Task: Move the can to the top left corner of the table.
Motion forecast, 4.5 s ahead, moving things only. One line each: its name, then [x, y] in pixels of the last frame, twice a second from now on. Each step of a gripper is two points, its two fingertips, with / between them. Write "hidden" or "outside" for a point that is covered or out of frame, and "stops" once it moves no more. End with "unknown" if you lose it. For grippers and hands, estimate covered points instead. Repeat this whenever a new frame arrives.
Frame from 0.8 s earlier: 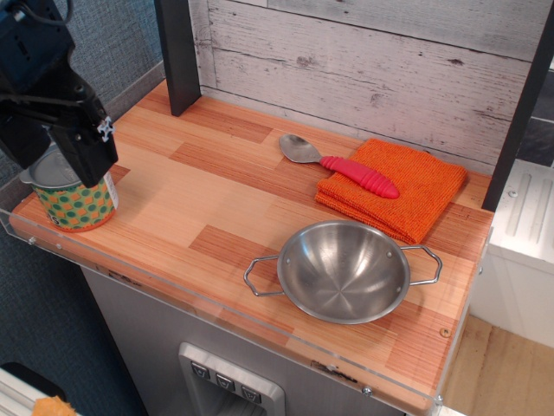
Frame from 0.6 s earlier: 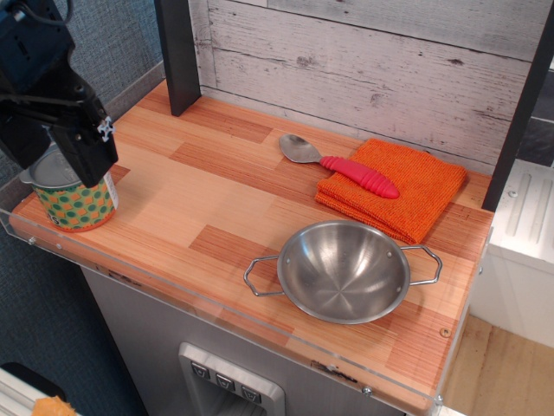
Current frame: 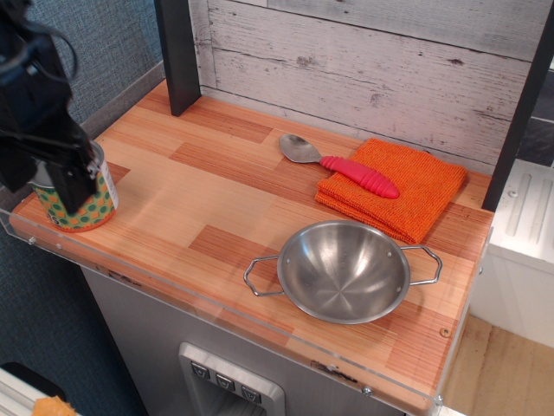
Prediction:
green and orange dotted can: [74, 185] [74, 185] [74, 185] [92, 172] [129, 150] [167, 131] [191, 117] [201, 111] stops
black robot gripper: [16, 189]/[74, 211] [4, 195]/[59, 217] [1, 196]/[52, 219] [24, 181]/[71, 205] [70, 154]/[116, 177] [113, 134]/[158, 155] [141, 120]/[184, 139] [142, 121]/[185, 142] [158, 110]/[204, 131] [210, 72]/[259, 94]

